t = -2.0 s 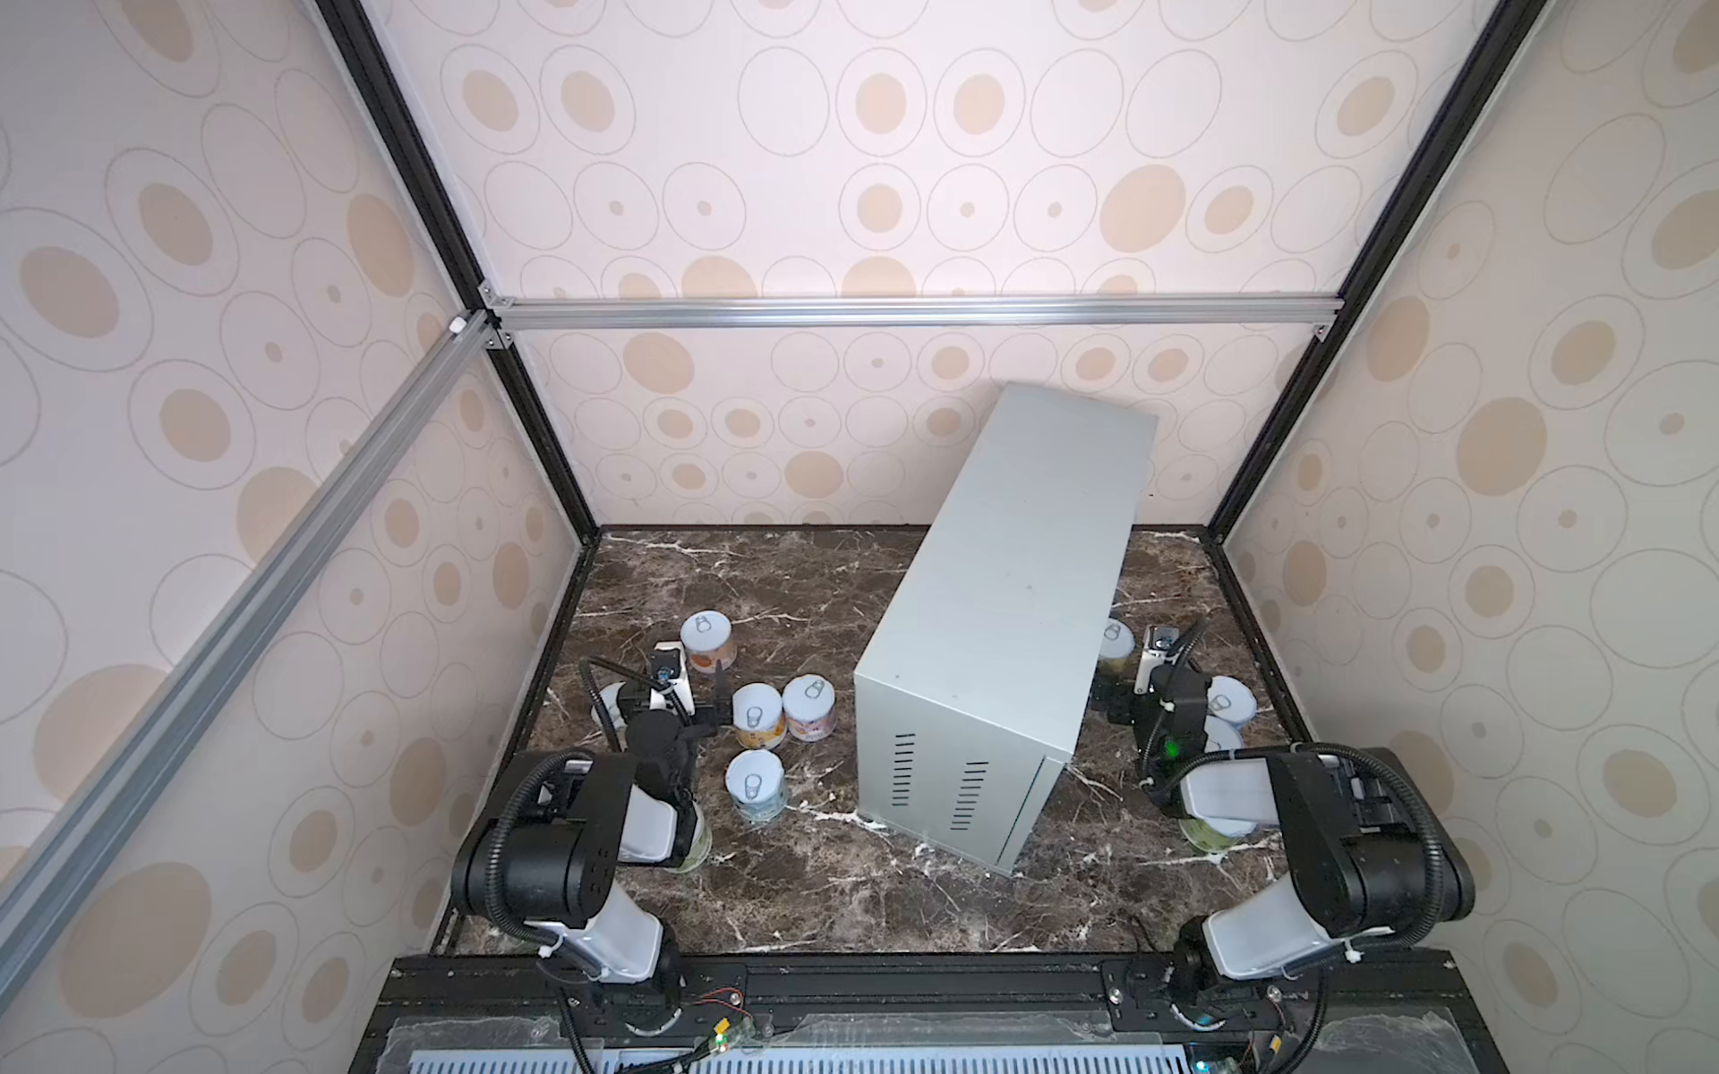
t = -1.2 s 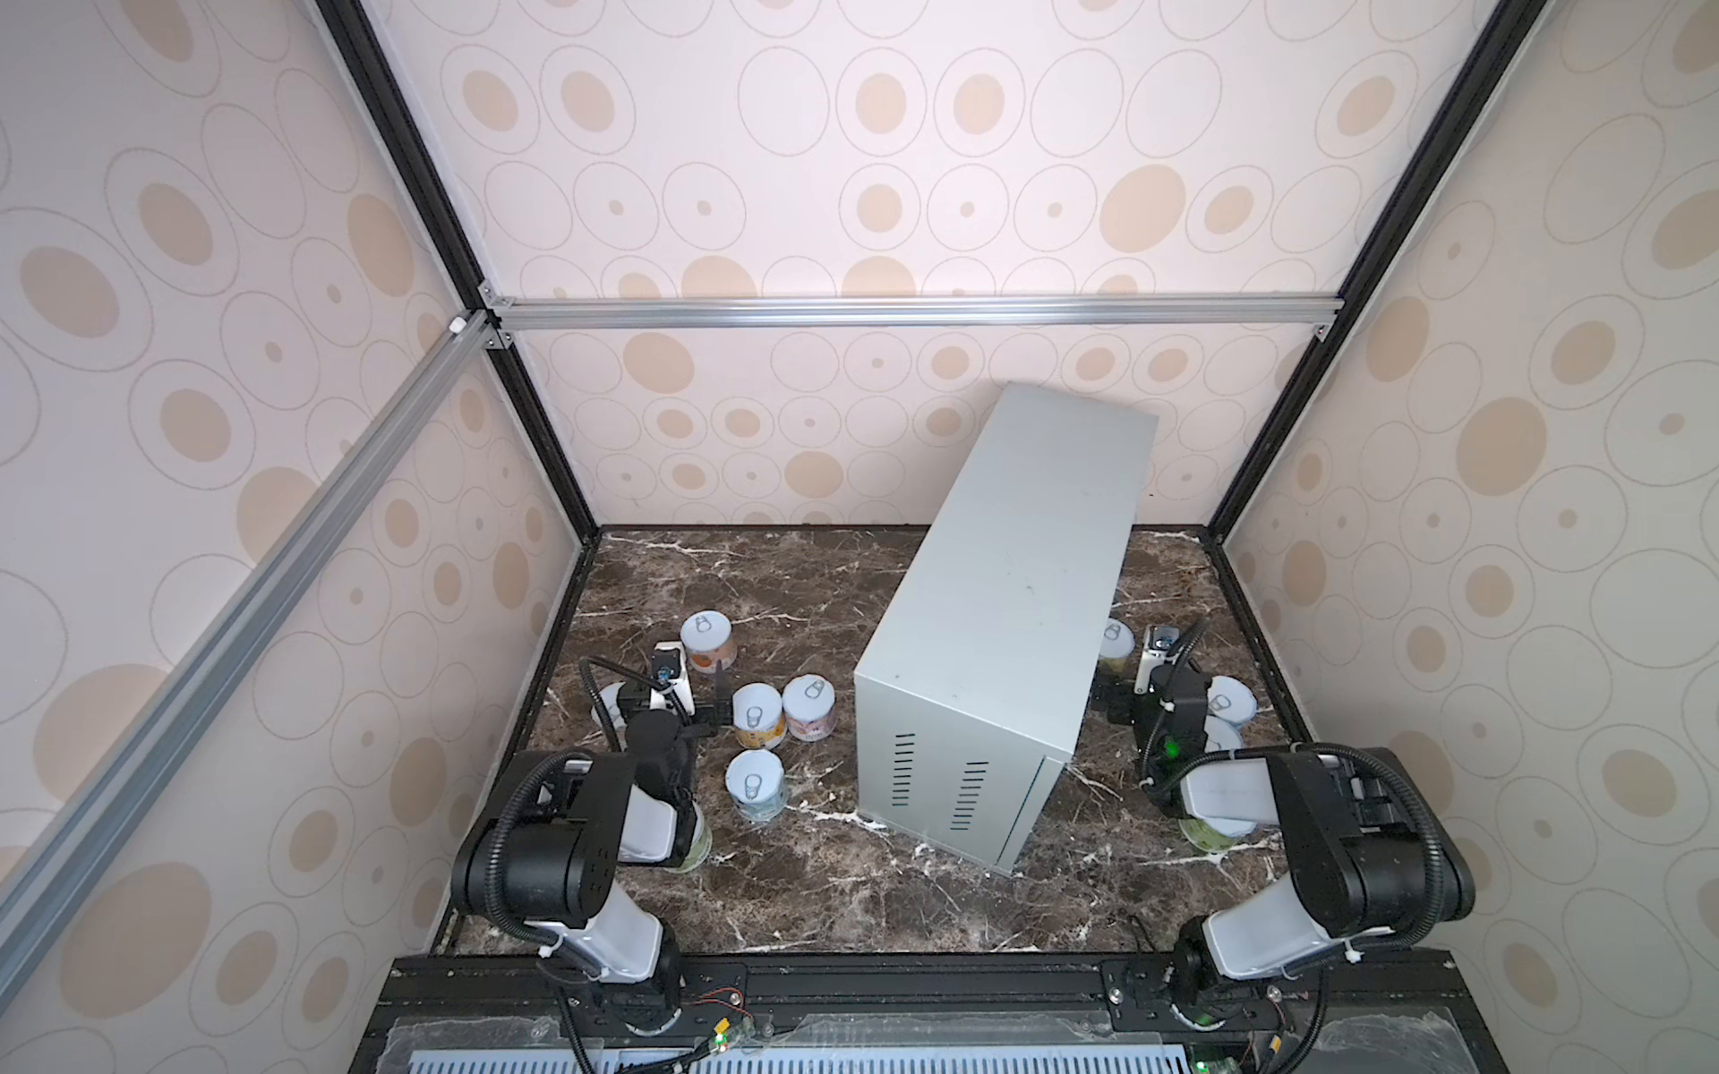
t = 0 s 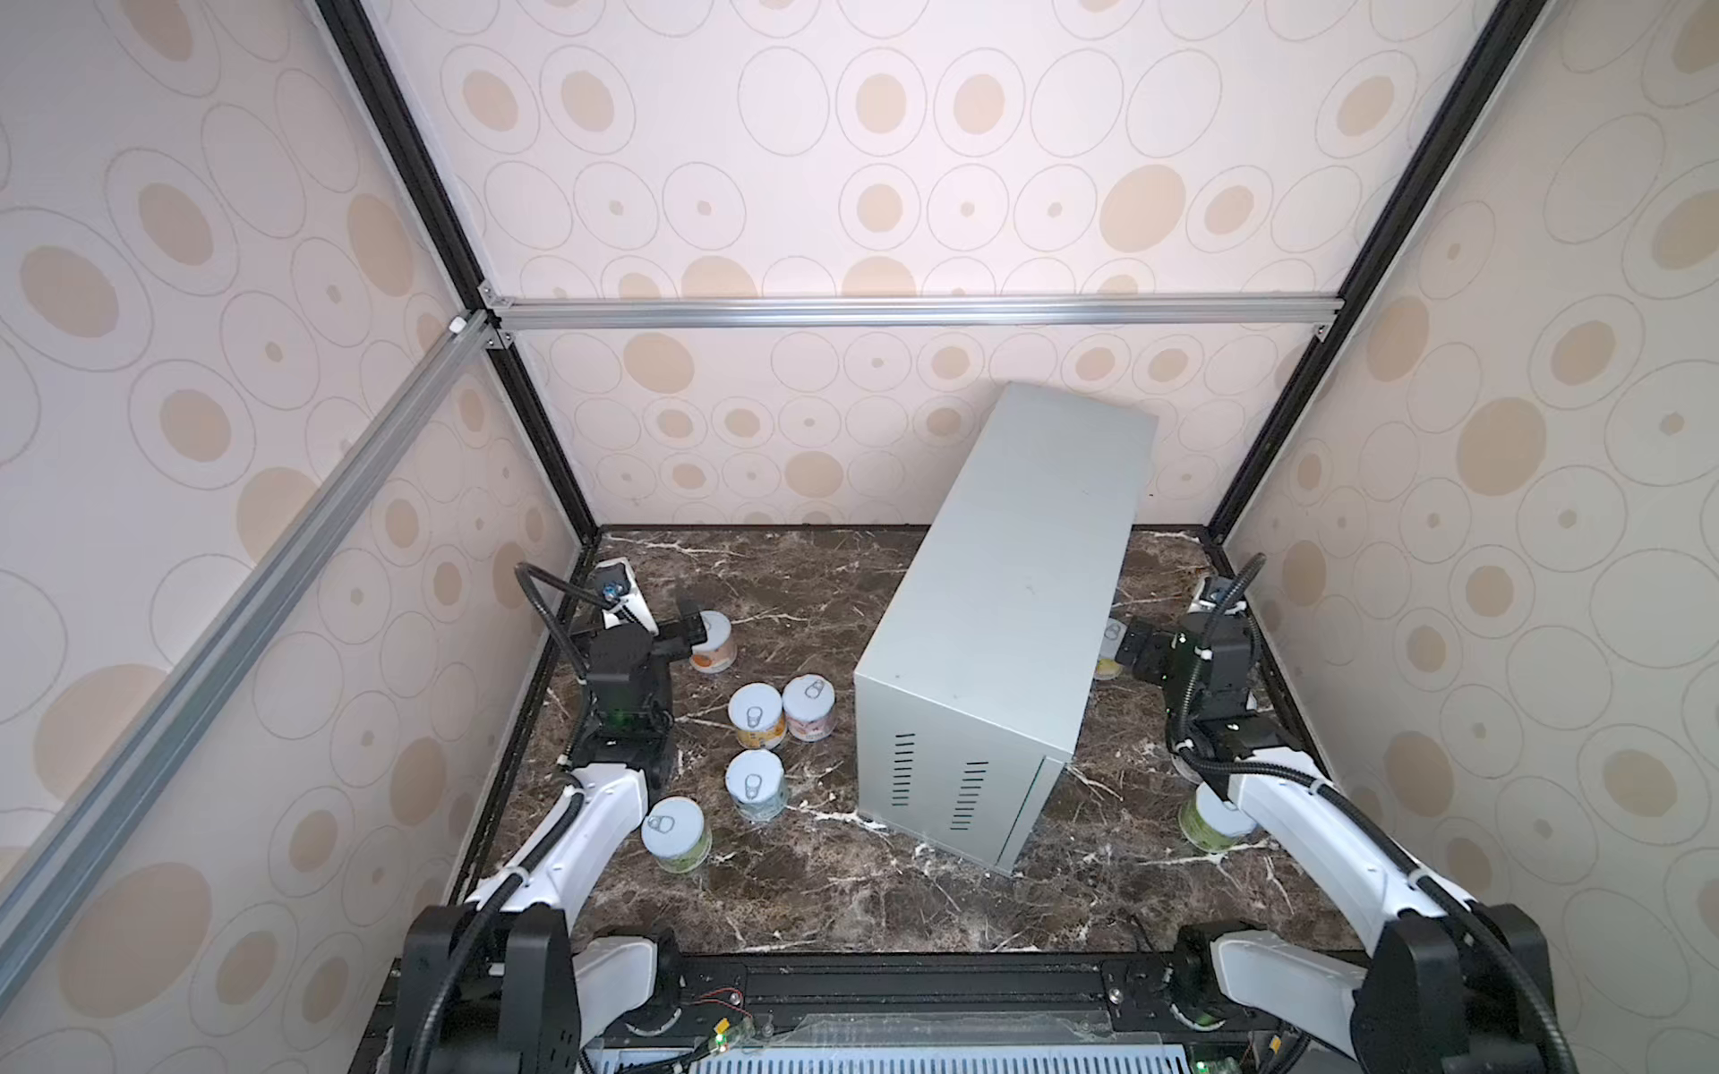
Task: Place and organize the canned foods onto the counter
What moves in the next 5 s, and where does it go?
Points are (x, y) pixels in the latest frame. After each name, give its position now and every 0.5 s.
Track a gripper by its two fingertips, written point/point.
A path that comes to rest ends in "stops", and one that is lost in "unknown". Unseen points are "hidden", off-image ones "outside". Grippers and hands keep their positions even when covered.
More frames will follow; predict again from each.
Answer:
yellow-label can: (1109, 647) (1109, 647) (1109, 647) (1113, 650) (1118, 654) (1123, 658) (1126, 660) (1130, 663) (1150, 650) (1172, 645) (1201, 607)
robot's left gripper: (601, 601)/(676, 583) (630, 594)/(702, 574) (669, 609)/(737, 594) (679, 619)/(745, 605) (682, 621)/(749, 607) (685, 621)/(752, 609) (688, 622)/(754, 609) (688, 623)/(754, 610) (689, 616)/(755, 604) (710, 613)/(776, 606) (714, 612)/(780, 606)
robot's right gripper: (1137, 619)/(1211, 642) (1143, 649)/(1213, 681) (1101, 643)/(1156, 678) (1083, 628)/(1135, 662) (1084, 627)/(1136, 660) (1104, 643)/(1160, 669) (1106, 646)/(1161, 667) (1113, 651)/(1160, 668) (1127, 640)/(1177, 659) (1153, 625)/(1208, 647) (1179, 591)/(1239, 612)

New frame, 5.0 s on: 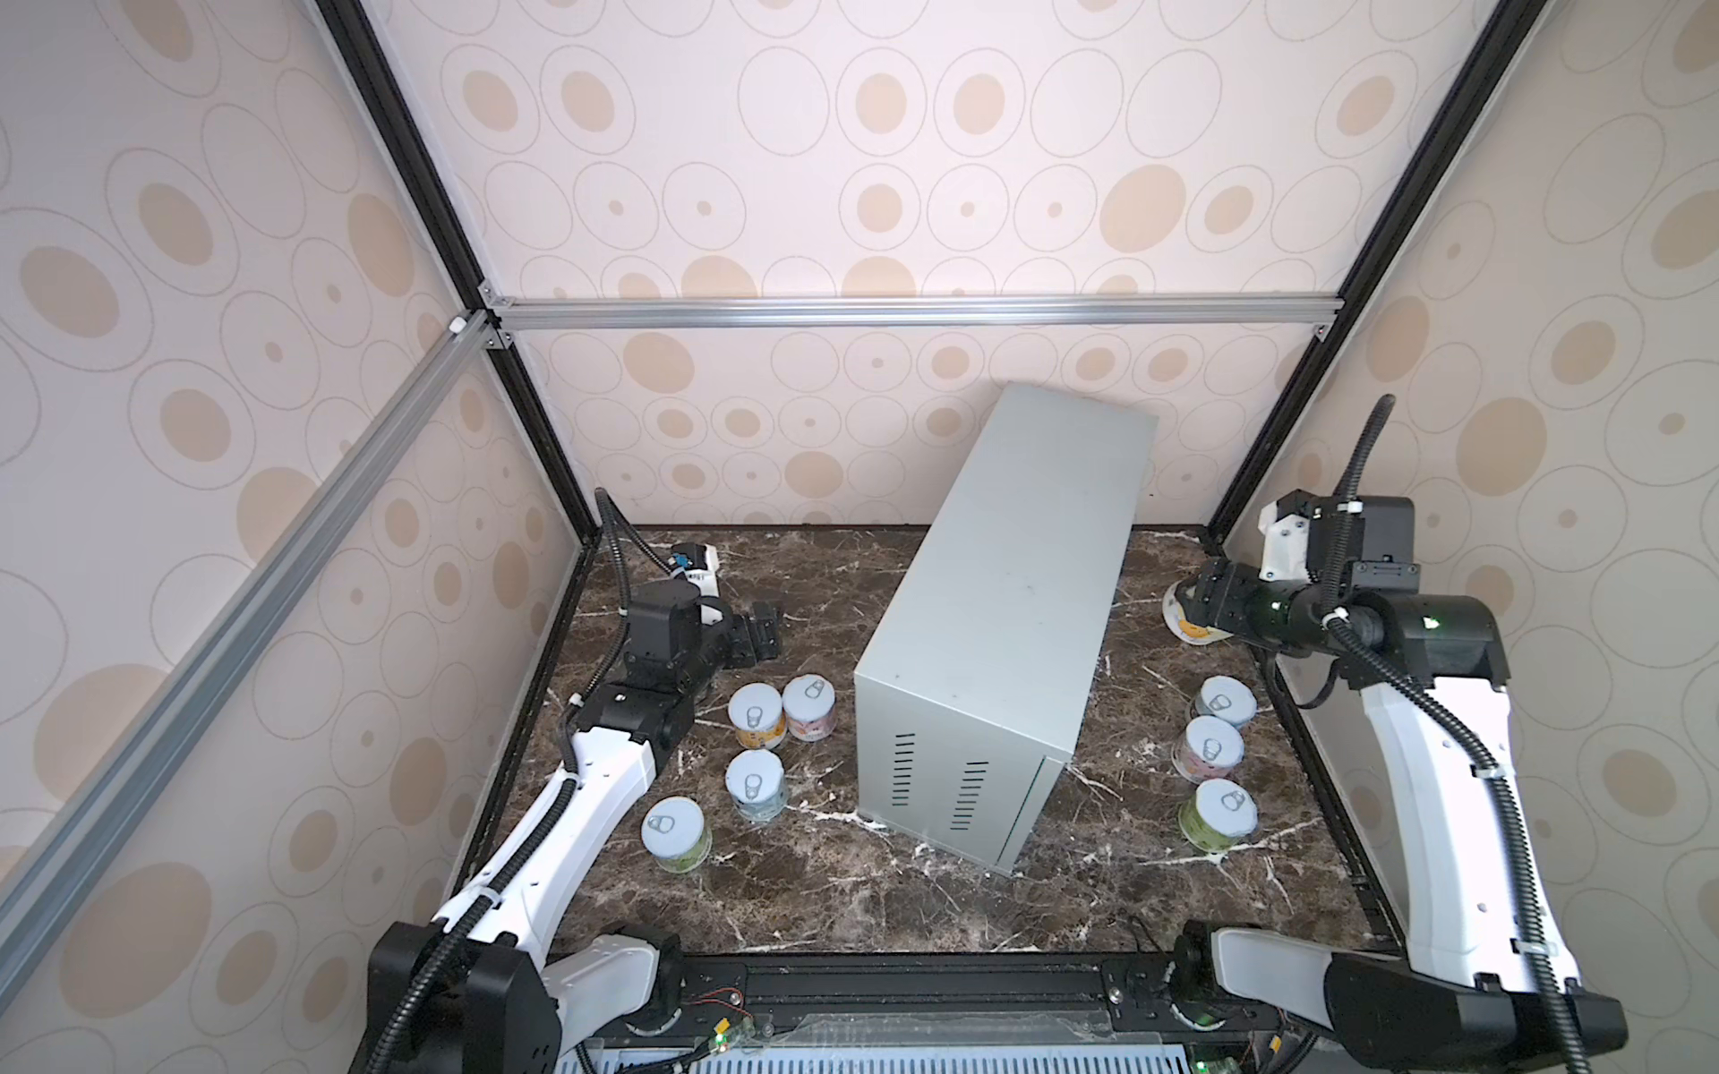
yellow-label can: (1201, 607) (1176, 550) (1096, 529) (1073, 537) (1067, 533) (1071, 531) (1067, 521) (1058, 502) (1047, 451) (1028, 419) (1024, 416)
robot's right gripper: (1179, 591)/(1239, 612) (1157, 538)/(1220, 548) (1076, 522)/(1137, 520) (1040, 530)/(1101, 521) (1020, 539)/(1099, 523) (1051, 564)/(1130, 547) (1031, 538)/(1099, 529) (1032, 506)/(1089, 501) (1023, 451)/(1076, 446) (999, 419)/(1049, 413) (988, 438)/(1054, 430)

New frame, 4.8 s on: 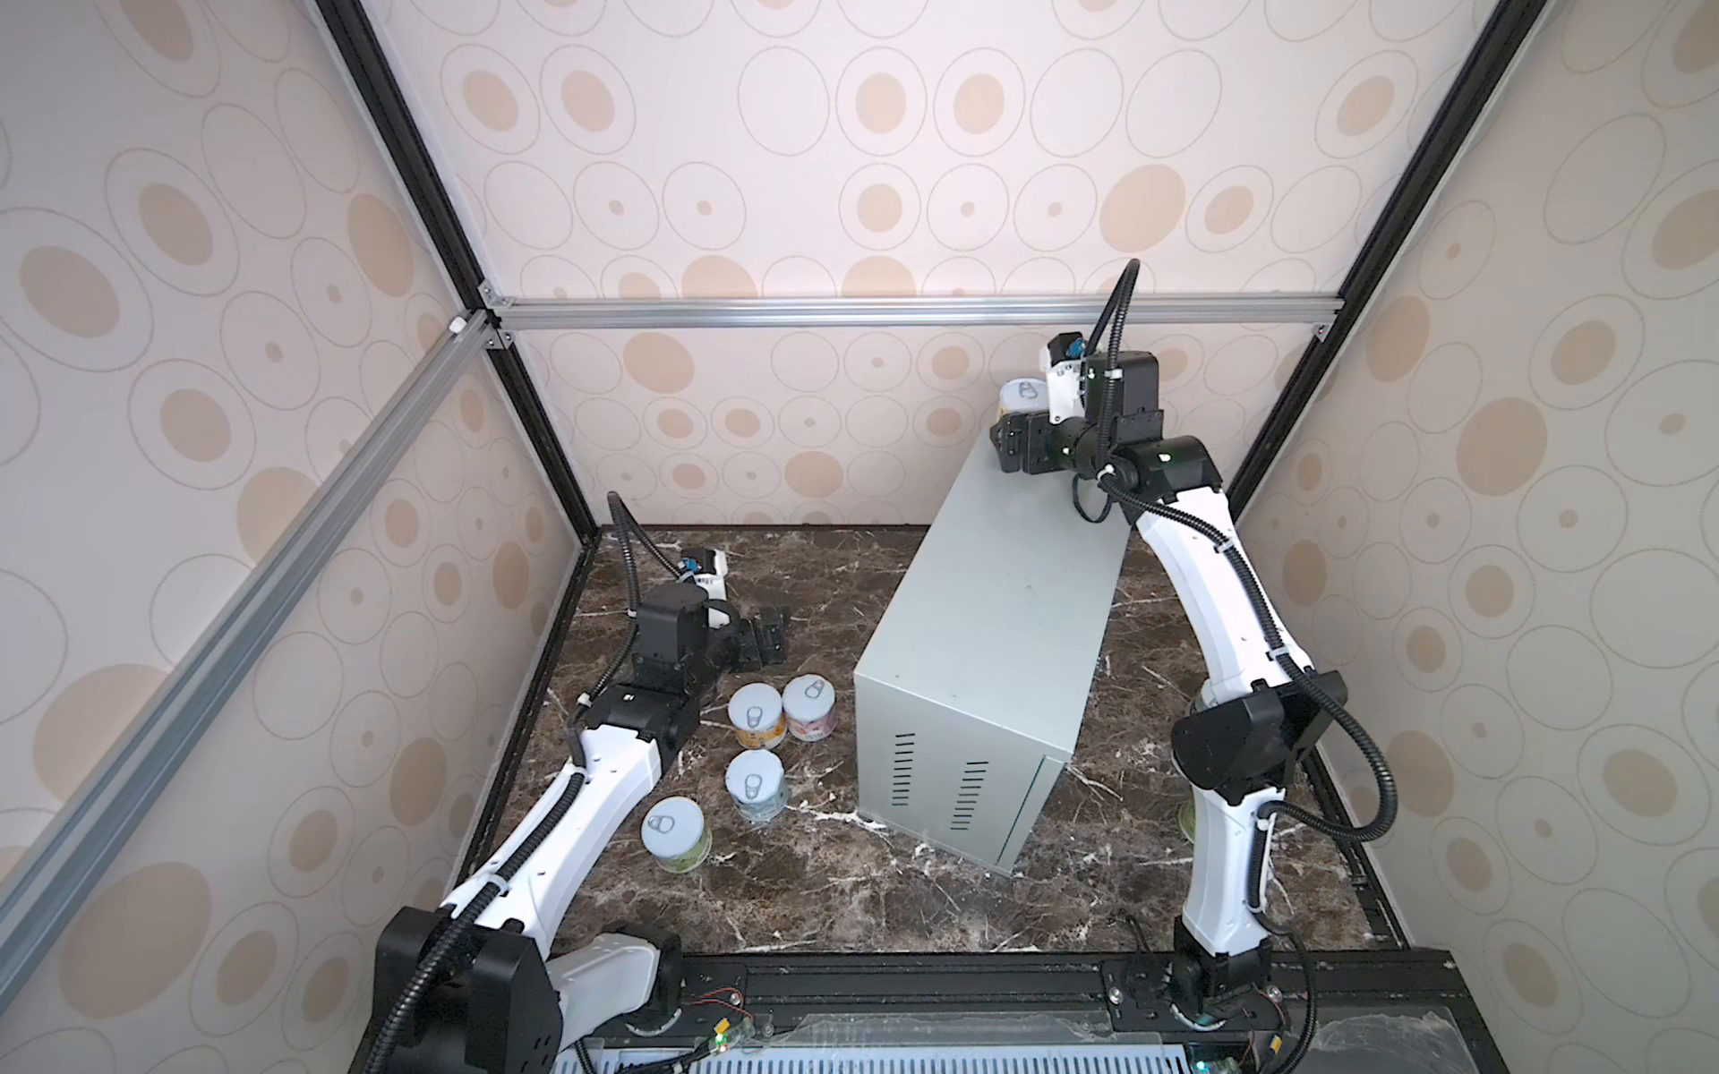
robot's left gripper: (721, 616)/(787, 612) (716, 620)/(782, 615) (705, 620)/(774, 614) (687, 652)/(759, 647) (686, 690)/(758, 685) (700, 693)/(769, 688) (705, 707)/(772, 706) (724, 721)/(785, 725) (727, 713)/(783, 717) stops
robot's right gripper: (991, 430)/(1053, 422) (1008, 435)/(1077, 427) (1080, 470)/(1160, 466) (1148, 605)/(1226, 613) (1133, 702)/(1202, 724) (1119, 734)/(1186, 758) (1118, 741)/(1185, 764) (1113, 739)/(1180, 761) (1106, 737)/(1172, 759) stops

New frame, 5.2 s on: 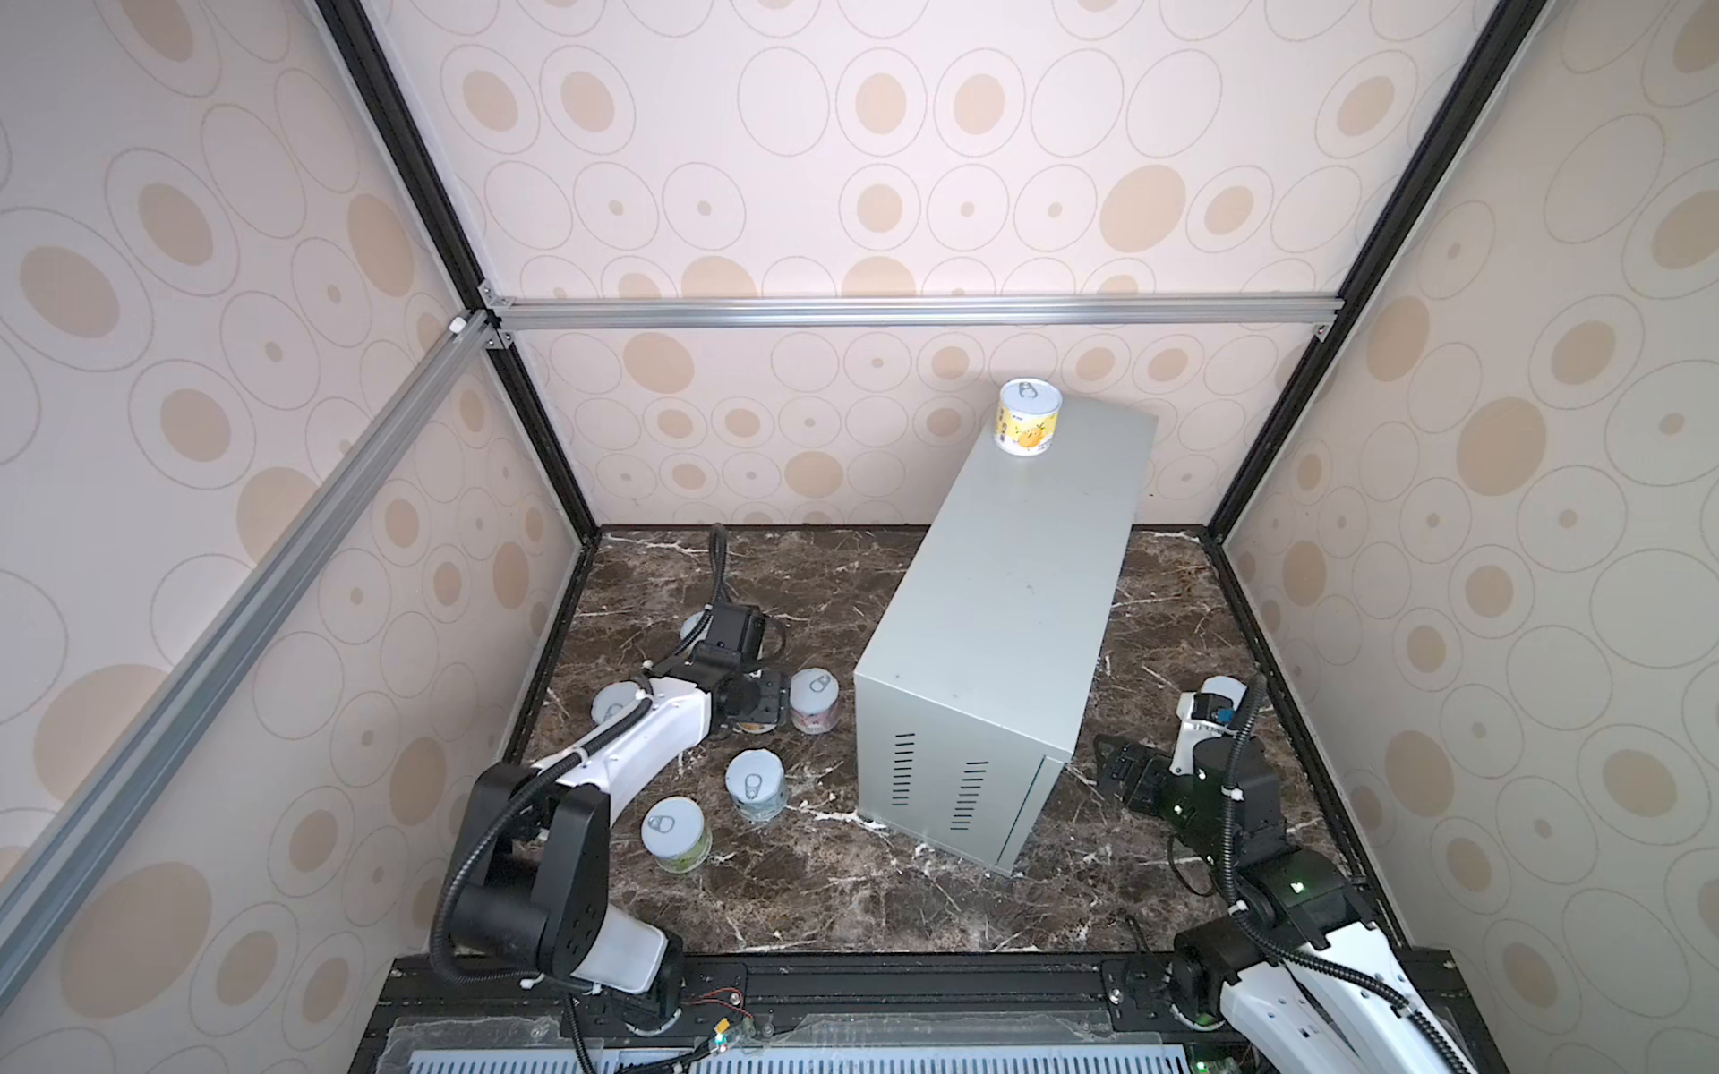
orange-label can: (752, 703) (747, 679) (747, 662) (747, 628) (764, 573) (818, 537) (882, 549) (943, 571) (989, 581) (1016, 569) (1027, 572)
robot's left gripper: (732, 695)/(782, 698) (723, 671)/(776, 672) (719, 668)/(773, 670) (721, 627)/(776, 632) (742, 568)/(796, 576) (792, 525)/(847, 540) (856, 529)/(913, 558) (922, 556)/(978, 600) (964, 566)/(1018, 614) (996, 549)/(1053, 602) (1003, 523)/(1074, 588)
robot's right gripper: (1098, 739)/(1163, 759) (1104, 731)/(1167, 753) (1116, 712)/(1179, 736) (1131, 687)/(1197, 709) (1136, 680)/(1208, 696) (1136, 683)/(1211, 695) (1137, 684)/(1214, 694) (1134, 687)/(1210, 697) (1133, 692)/(1208, 701) stops

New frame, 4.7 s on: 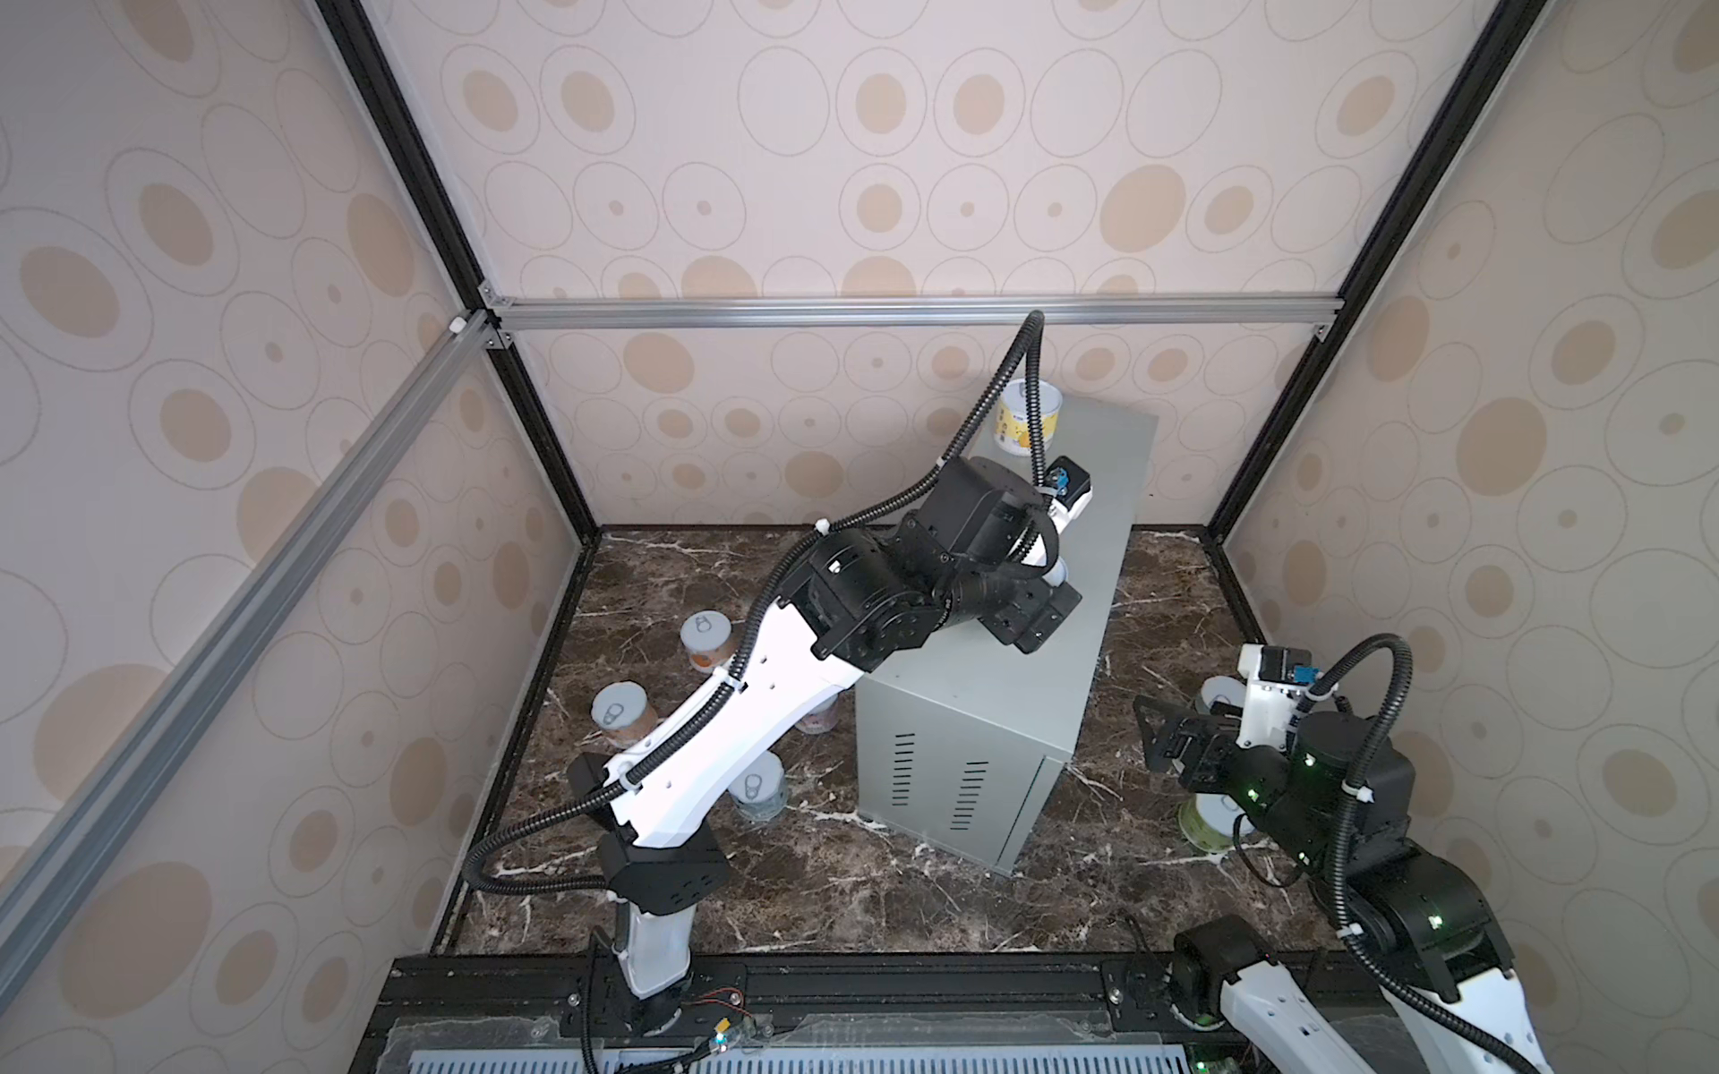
orange-label can: (1029, 564) (1025, 579) (1023, 588) (1023, 588) (1023, 588) (1023, 588) (1018, 575) (1038, 551) (1091, 507) (1103, 462) (1098, 438)
robot's left gripper: (1003, 539)/(1065, 597) (1001, 506)/(1076, 571) (869, 517)/(958, 575) (761, 588)/(851, 622) (739, 614)/(824, 635) (730, 618)/(810, 635) (731, 620)/(808, 636) (734, 628)/(809, 644) stops
robot's right gripper: (1138, 699)/(1212, 708) (1150, 692)/(1225, 696) (1155, 682)/(1231, 675) (1119, 663)/(1186, 647) (1067, 640)/(1127, 608) (1013, 603)/(1076, 572) (996, 588)/(1044, 565) (1008, 568)/(1059, 549) (1072, 513)/(1129, 507) (1080, 462)/(1133, 461) (1073, 437)/(1125, 436)

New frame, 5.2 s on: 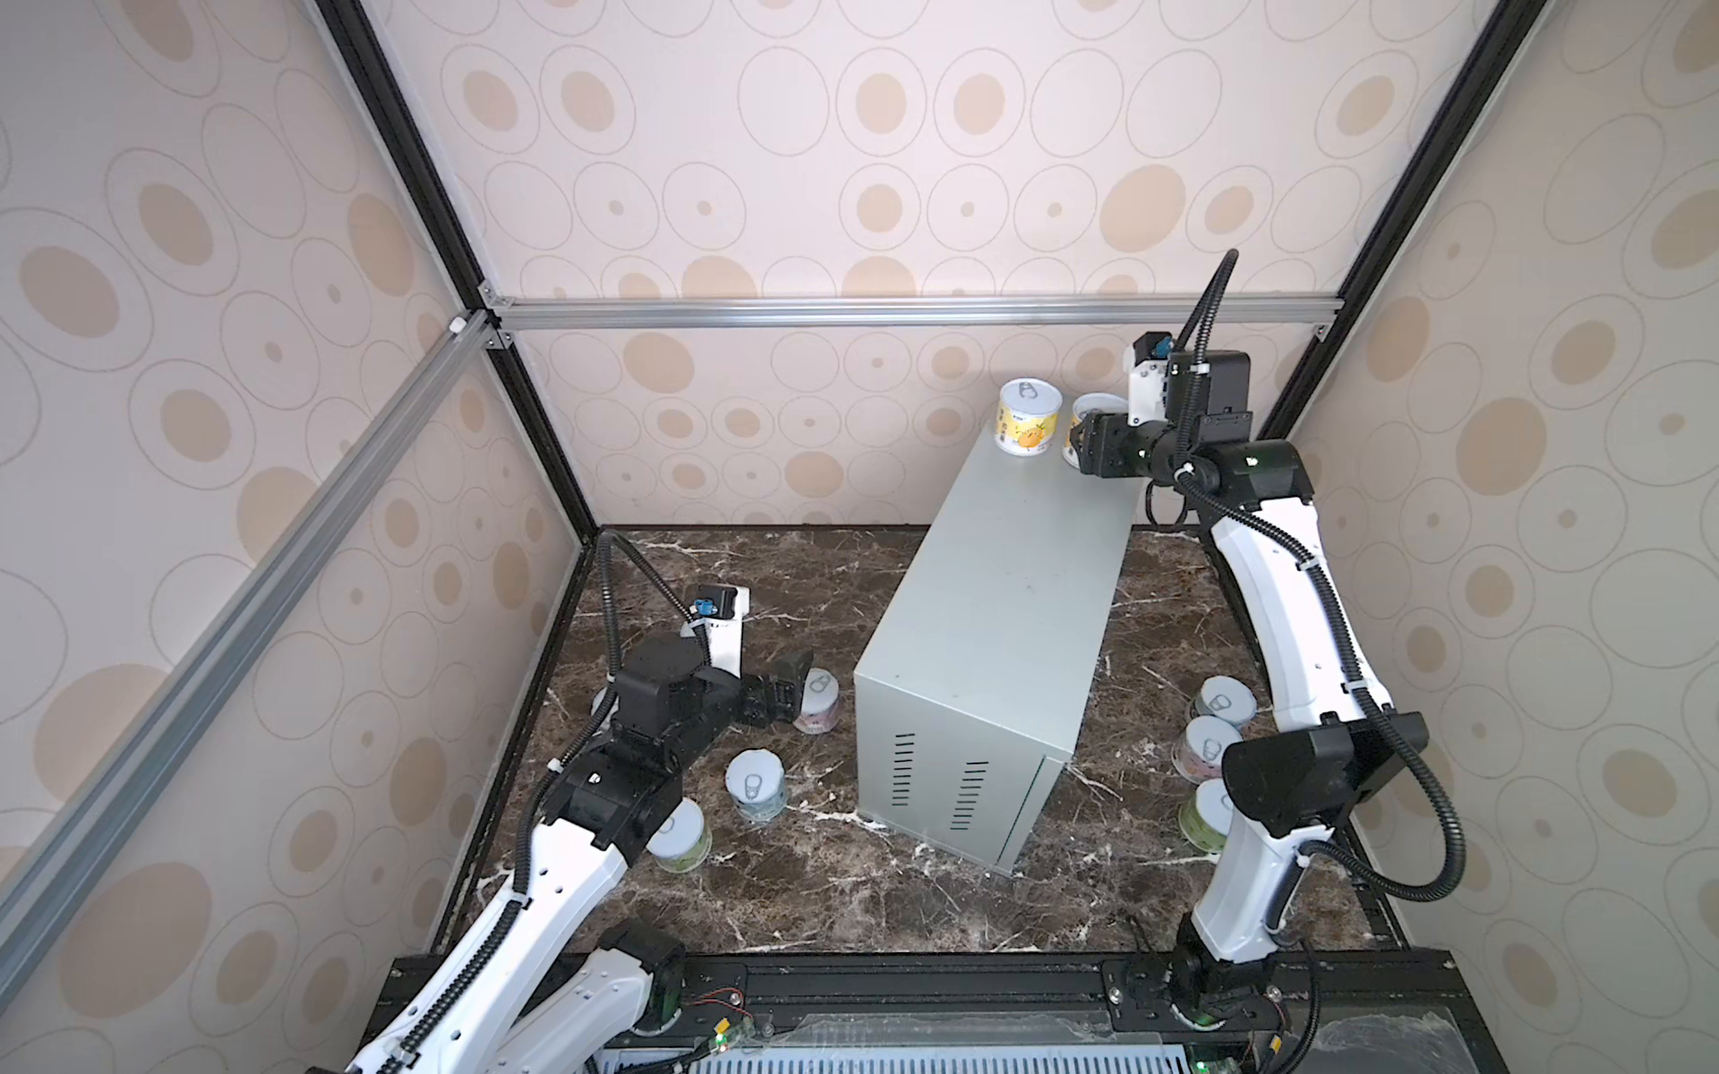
robot's left gripper: (738, 637)/(809, 653) (740, 638)/(809, 653) (740, 638)/(809, 653) (736, 638)/(805, 651) (735, 642)/(805, 654) (718, 674)/(790, 684) (713, 713)/(783, 712) (712, 738)/(780, 729) (714, 758)/(781, 747) (730, 784)/(797, 774) (735, 793)/(796, 784)
robot's right gripper: (1072, 434)/(1124, 433) (1063, 427)/(1112, 426) (1058, 435)/(1125, 433) (1082, 418)/(1159, 416) (1128, 427)/(1215, 428) (1175, 505)/(1265, 518) (1203, 610)/(1288, 636) (1188, 692)/(1263, 727) (1178, 716)/(1245, 753) (1159, 711)/(1225, 745) (1155, 710)/(1220, 743)

